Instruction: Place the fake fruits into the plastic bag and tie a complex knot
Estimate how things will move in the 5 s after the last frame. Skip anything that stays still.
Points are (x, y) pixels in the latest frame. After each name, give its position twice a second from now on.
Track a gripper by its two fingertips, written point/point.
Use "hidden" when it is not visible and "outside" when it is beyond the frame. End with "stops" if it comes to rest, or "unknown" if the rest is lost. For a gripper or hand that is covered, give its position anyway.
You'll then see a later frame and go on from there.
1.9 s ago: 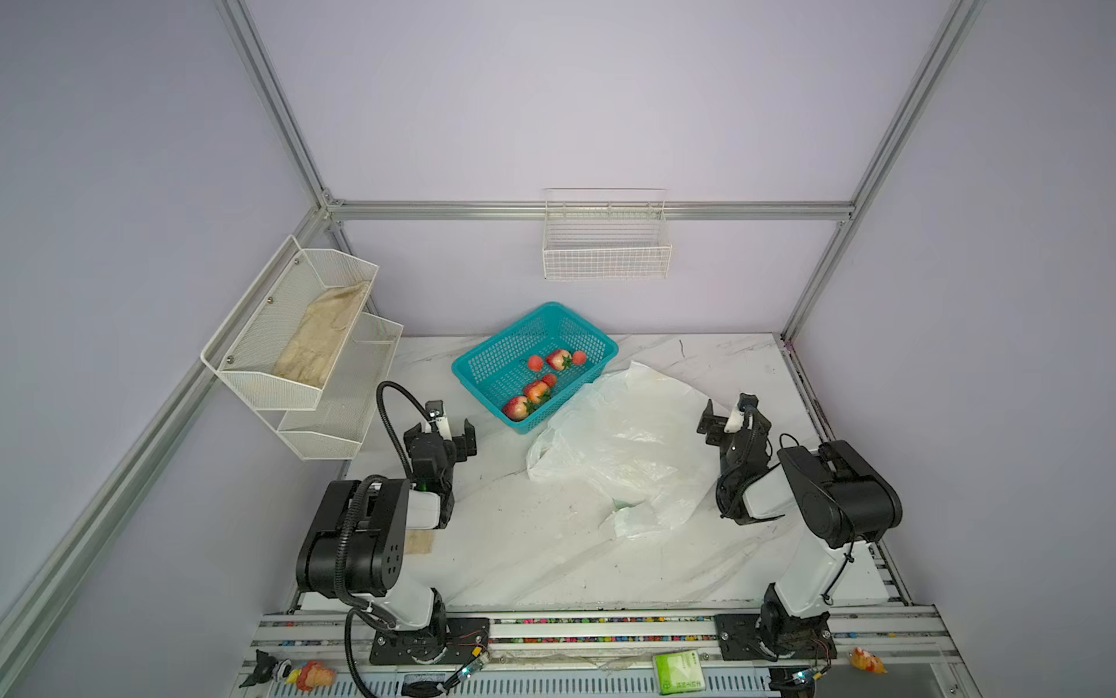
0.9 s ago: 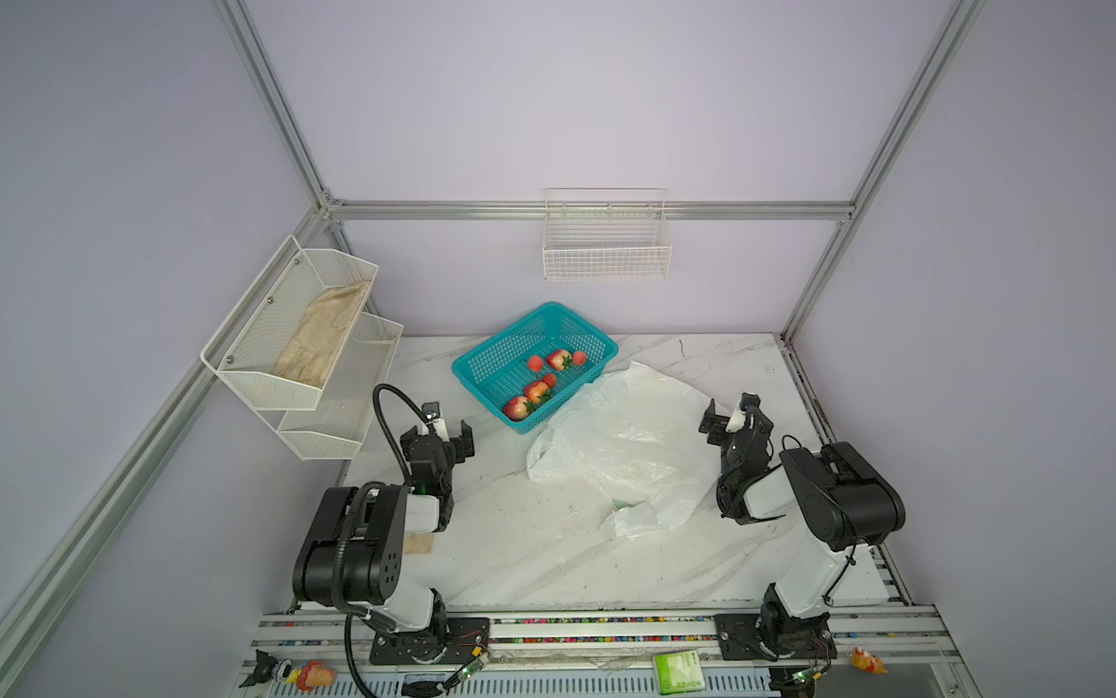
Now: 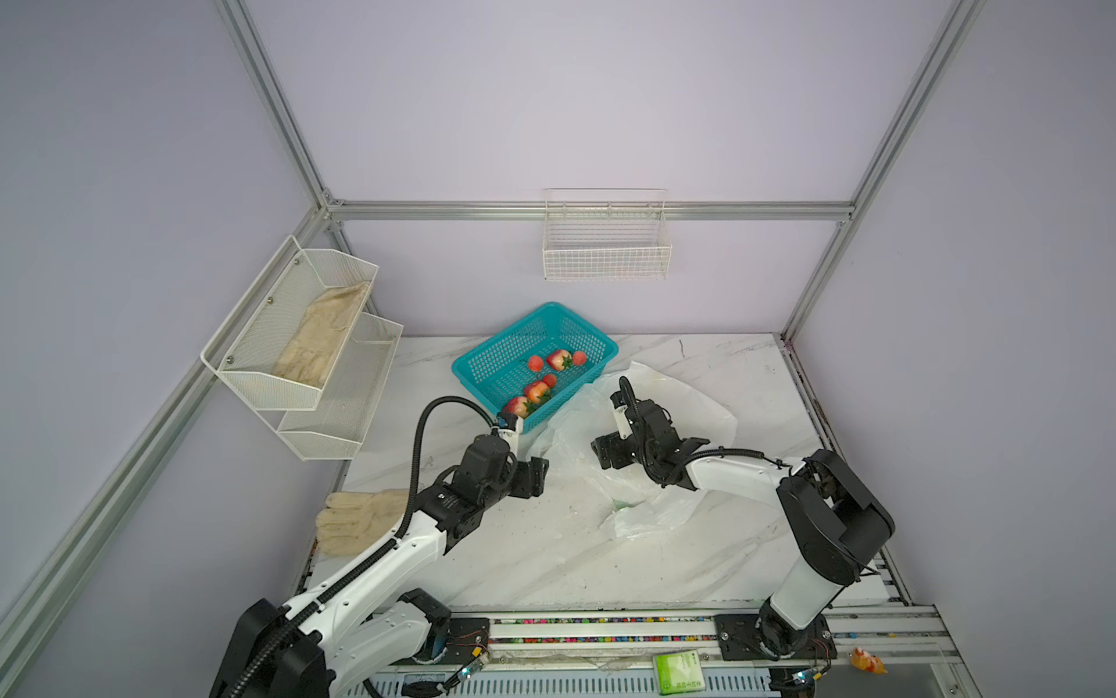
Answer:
white plastic bag: (631, 445) (631, 445) (640, 452) (649, 460) (632, 457) (640, 457) (647, 449) (658, 446) (670, 445) stops
robot's left gripper: (514, 459)/(546, 463) (526, 467)/(548, 476) (559, 443)/(560, 444) (573, 427)/(574, 427) (526, 415)/(563, 412) (526, 447)/(561, 445) (574, 453)/(583, 453) (568, 450)/(584, 449) (592, 402)/(613, 411) (523, 367)/(559, 372) (509, 390)/(532, 393)
robot's right gripper: (594, 444)/(624, 432) (605, 426)/(637, 417) (610, 425)/(642, 406) (604, 455)/(634, 426) (633, 402)/(634, 402) (629, 408)/(630, 408) (633, 395)/(633, 395) (677, 374)/(677, 374) (665, 390)/(666, 390) (675, 393)/(675, 393) (665, 390)/(666, 390)

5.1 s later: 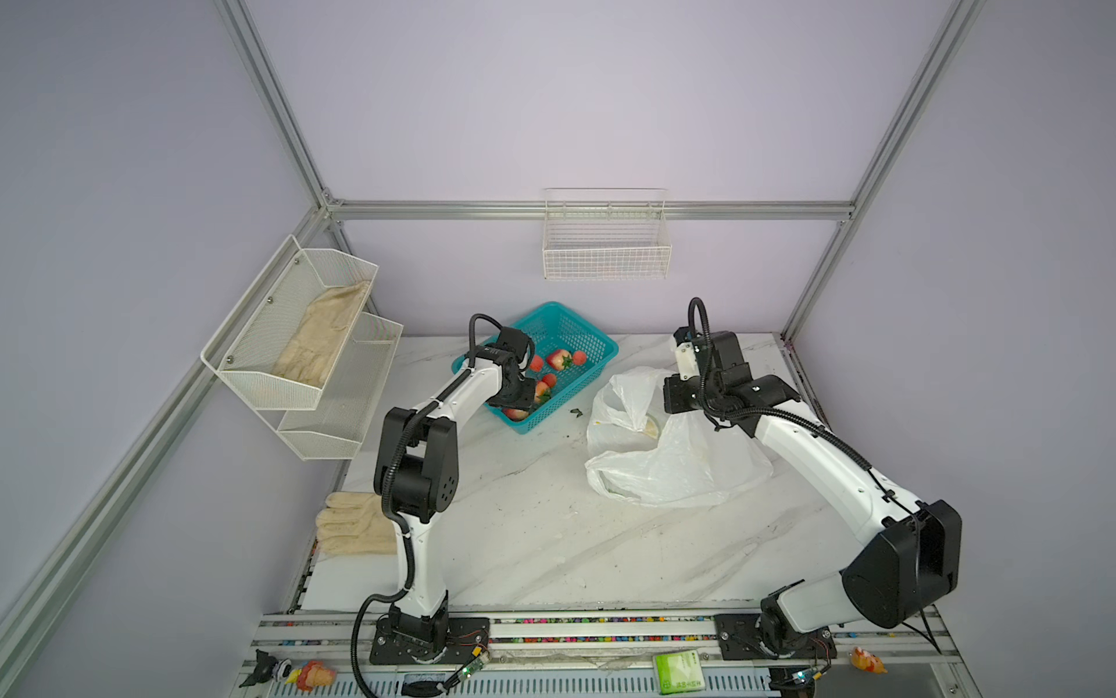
teal plastic basket: (535, 365) (535, 368) (535, 373) (536, 382) (539, 393) stops
large fake strawberry: (516, 408) hidden hidden hidden (534, 443) (534, 443) (531, 441) (528, 438) (523, 431) (541, 418) (609, 433)
large fake strawberry: (537, 393) (539, 394) (541, 398) hidden hidden (548, 419) (549, 416) (549, 417) (549, 419) (548, 419) hidden
small fake peach: (535, 363) (535, 366) hidden hidden hidden hidden hidden hidden hidden hidden (535, 389)
small red fake fruit: (549, 380) (549, 382) (551, 386) hidden (556, 405) (556, 405) (556, 405) (556, 405) (556, 405) (556, 405) hidden
robot's left gripper: (509, 401)/(529, 403) (523, 423)/(542, 424) (533, 427)/(551, 428) (550, 443)/(564, 445) (523, 419)/(553, 421) (517, 423)/(551, 431) (517, 435)/(550, 445) (514, 438)/(540, 446) (515, 432)/(538, 438) (518, 406)/(542, 410) (609, 430)/(630, 440)

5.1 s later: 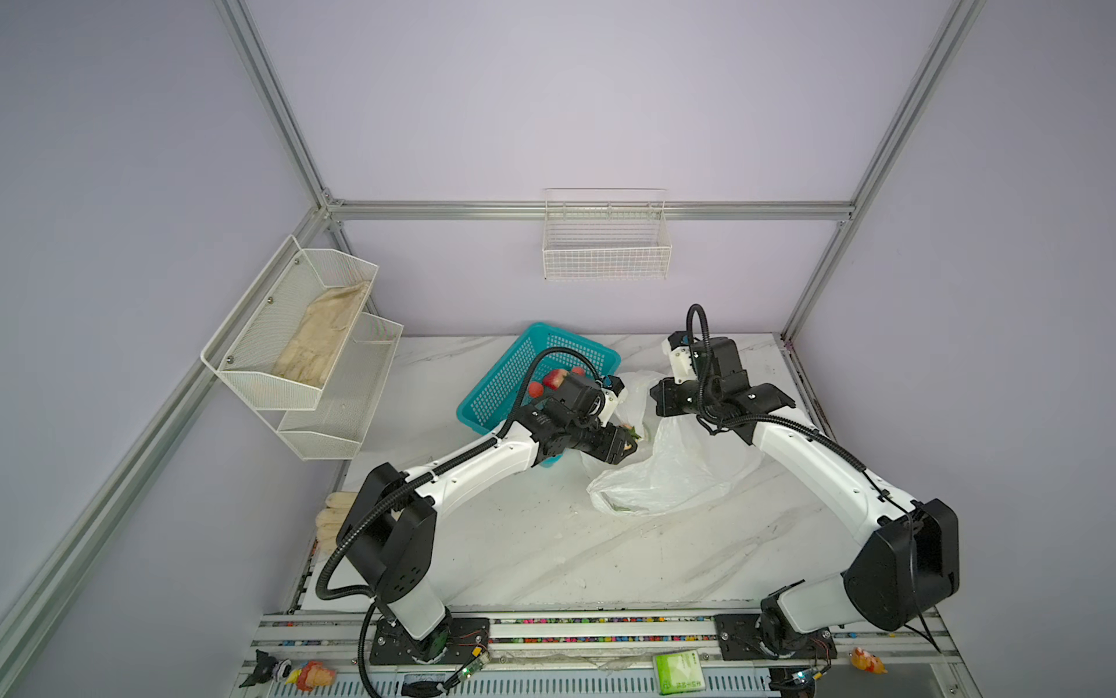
large fake strawberry: (624, 438) (635, 448) hidden (646, 448) (655, 449) stops
small fake peach: (535, 389) (535, 389) (535, 389) (535, 389) hidden hidden (535, 389) hidden hidden (574, 406) (627, 465)
robot's left gripper: (613, 437)/(634, 447) (631, 449)/(650, 454) (643, 449)/(664, 451) (636, 444)/(667, 449) (612, 440)/(641, 452) (518, 395)/(553, 397) (517, 389)/(543, 388) (526, 391)/(545, 390) (530, 387)/(542, 387) (584, 407)/(597, 411) (625, 469)/(635, 477)

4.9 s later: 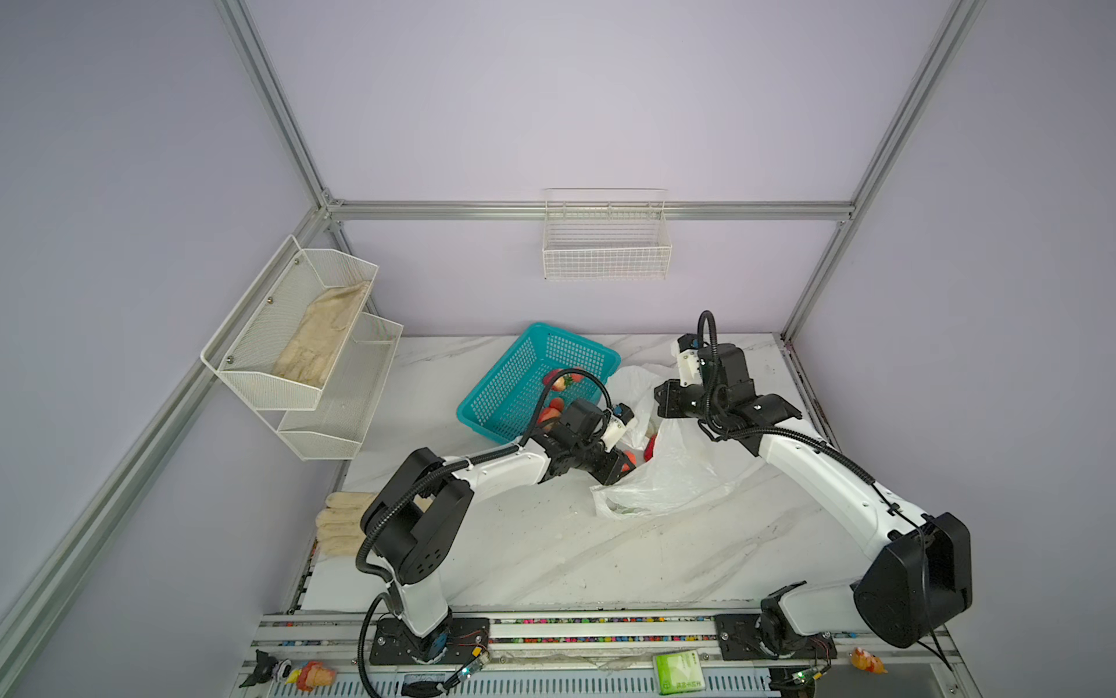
small fake peach: (626, 464) (630, 466) (634, 460) (643, 459) (648, 462) (655, 463) (666, 460) (677, 457) hidden hidden hidden
robot's left gripper: (623, 461)/(633, 469) (636, 446)/(649, 452) (631, 432)/(648, 436) (601, 439)/(625, 448) (597, 488)/(624, 492) (609, 485)/(633, 487) (628, 480)/(632, 480) (649, 451)/(650, 451) (612, 461)/(630, 464) (528, 408)/(561, 419) (527, 405)/(555, 425)
robot's right gripper: (655, 392)/(655, 392) (652, 401)/(652, 401) (656, 401)/(656, 401) (673, 403)/(673, 403) (677, 405)/(678, 405) (677, 404)/(677, 404) (675, 404)/(676, 404) (696, 383)/(696, 383) (696, 383)/(696, 383) (684, 384)/(684, 384) (677, 388)/(677, 388)

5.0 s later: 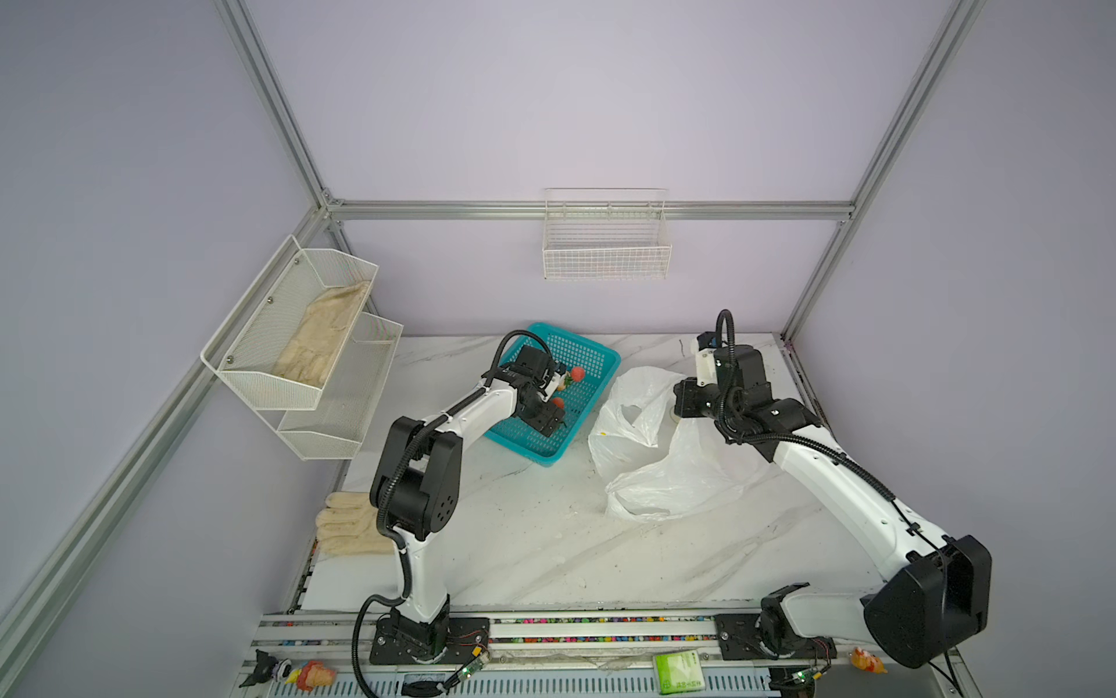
large fake strawberry: hidden hidden hidden (551, 379) (609, 438) (630, 462) hidden hidden (664, 448) stops
robot's left gripper: (527, 405)/(555, 425) (533, 409)/(559, 427) (528, 406)/(545, 416) (531, 377)/(551, 382) (607, 449)/(622, 460) (629, 455)/(644, 462) (652, 442)/(670, 445) (650, 428)/(679, 435) (619, 437)/(645, 455) (527, 386)/(561, 392) (535, 375)/(566, 389)

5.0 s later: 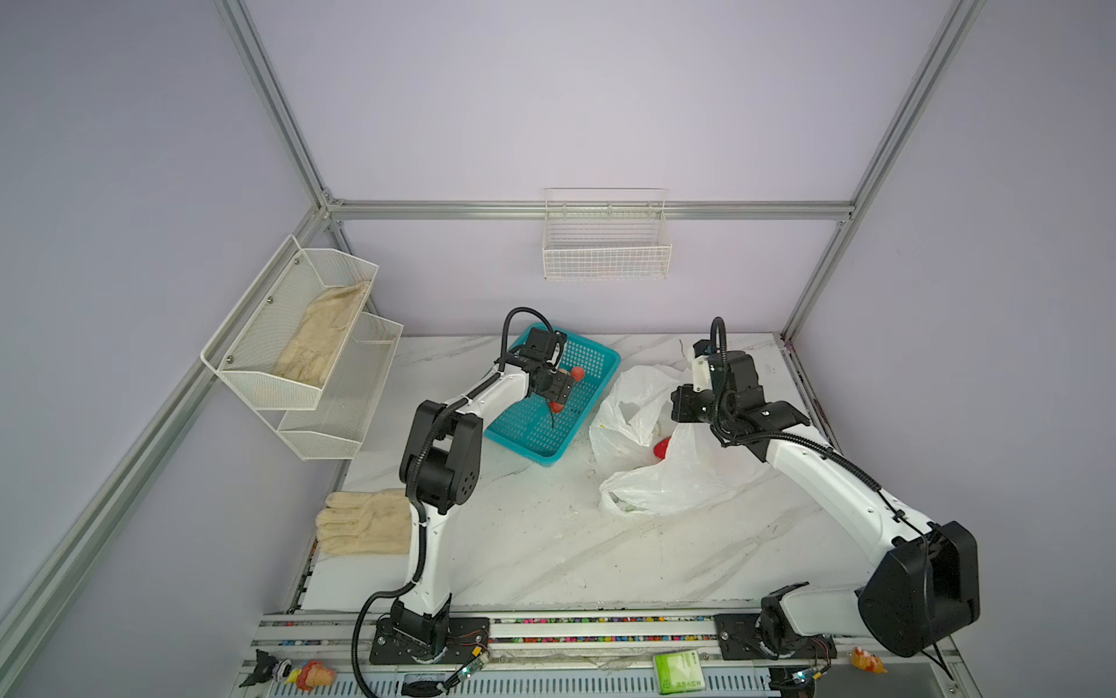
large fake strawberry: hidden hidden hidden hidden (564, 361) (625, 430) (635, 461) hidden hidden (651, 455) (649, 457)
robot's left gripper: (535, 375)/(566, 389) (542, 371)/(568, 389) (546, 368)/(566, 384) (542, 365)/(559, 377) (555, 360)/(577, 367) (619, 425)/(637, 437) (636, 458)/(653, 469) (639, 438)/(663, 444) (634, 421)/(668, 430) (621, 432)/(652, 451) (592, 416)/(624, 437)

